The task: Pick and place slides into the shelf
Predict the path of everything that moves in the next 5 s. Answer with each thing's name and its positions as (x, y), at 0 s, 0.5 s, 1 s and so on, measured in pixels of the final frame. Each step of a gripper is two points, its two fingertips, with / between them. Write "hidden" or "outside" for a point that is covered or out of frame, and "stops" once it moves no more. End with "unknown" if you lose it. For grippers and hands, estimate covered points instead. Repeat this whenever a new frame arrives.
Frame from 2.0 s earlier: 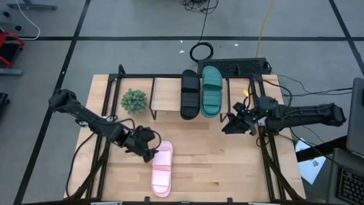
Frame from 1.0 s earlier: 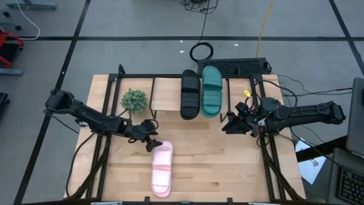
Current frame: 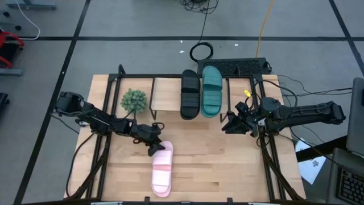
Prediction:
pink slide: (162, 169) (163, 171) (169, 169) (167, 160) (158, 133) (159, 111) (161, 92) (162, 88) (162, 87) (164, 90) (166, 92)
robot's left gripper: (164, 146)/(165, 149) (166, 150)/(166, 150) (169, 149)/(169, 149) (165, 139)/(165, 139) (149, 110)/(149, 110) (153, 89)/(153, 89) (157, 70)/(157, 70) (160, 66)/(160, 66) (161, 63)/(161, 63) (166, 70)/(166, 70) (167, 71)/(167, 71)
robot's right gripper: (225, 132)/(223, 130) (225, 132)/(223, 130) (225, 132)/(223, 130) (225, 132)/(223, 130) (225, 132)/(223, 130) (225, 131)/(222, 129) (224, 129)/(221, 127) (222, 125)/(220, 124) stops

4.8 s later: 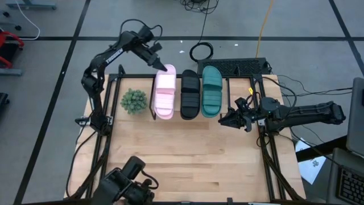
robot's left gripper: (167, 71)/(167, 71) (167, 72)/(167, 72) (170, 70)/(170, 70) (169, 73)/(169, 73) (171, 76)/(171, 76) (169, 78)/(169, 78) (168, 76)/(169, 77) (166, 74)/(168, 74) (162, 63)/(165, 64) (152, 47)/(154, 50) (138, 71)/(139, 76)

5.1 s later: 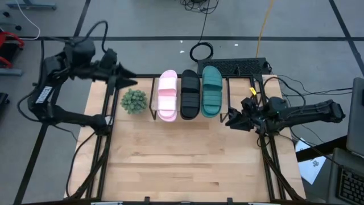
robot's left gripper: (138, 76)/(139, 82) (153, 107)/(156, 115) (156, 123)/(160, 133) (165, 126)/(168, 134) (166, 119)/(169, 127) (167, 118)/(170, 126) (168, 118)/(170, 122) (169, 116)/(170, 117) (169, 116)/(169, 116) (168, 114)/(168, 114) (167, 113)/(167, 113)
robot's right gripper: (230, 126)/(226, 124) (232, 134)/(228, 133) (232, 136)/(228, 135) stops

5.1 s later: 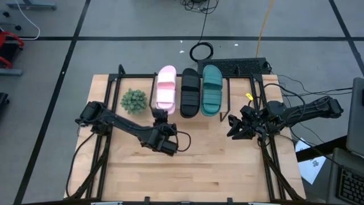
robot's left gripper: (167, 112)/(167, 112) (166, 112)/(166, 112) (166, 113)/(166, 114) (163, 112)/(164, 114) (162, 111)/(163, 113) (163, 112)/(163, 115) (162, 114)/(163, 117) stops

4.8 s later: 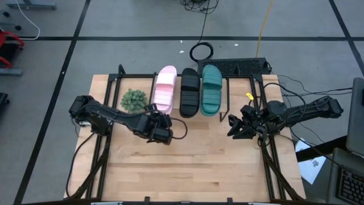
robot's left gripper: (162, 116)/(163, 119) (161, 118)/(162, 121) (161, 120)/(162, 123) (146, 128)/(147, 132) (127, 123)/(128, 127) (120, 128)/(119, 131) (124, 133)/(124, 136) (124, 126)/(124, 127) (127, 123)/(127, 124) (126, 125)/(126, 127) (127, 126)/(127, 127)
robot's right gripper: (233, 137)/(229, 136) (233, 137)/(229, 136) (233, 137)/(229, 136) (236, 140)/(232, 138) (256, 139)/(251, 137) (274, 147)/(269, 145) (253, 147)/(249, 144) (247, 140)/(244, 138) (259, 141)/(255, 139) (261, 140)/(257, 138) (266, 141)/(262, 139)

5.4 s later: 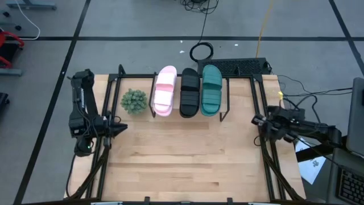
robot's left gripper: (128, 126)/(128, 128) (140, 133)/(141, 135) (145, 118)/(145, 119) (145, 120)/(145, 122) stops
robot's right gripper: (267, 142)/(263, 140) (269, 142)/(265, 140) (275, 144)/(271, 143) (275, 145)/(271, 143) (253, 135)/(250, 132) (238, 130)/(236, 127) (233, 126)/(231, 124) (233, 133)/(231, 130) (232, 137)/(230, 134) (234, 142)/(232, 139) (234, 142)/(232, 139)

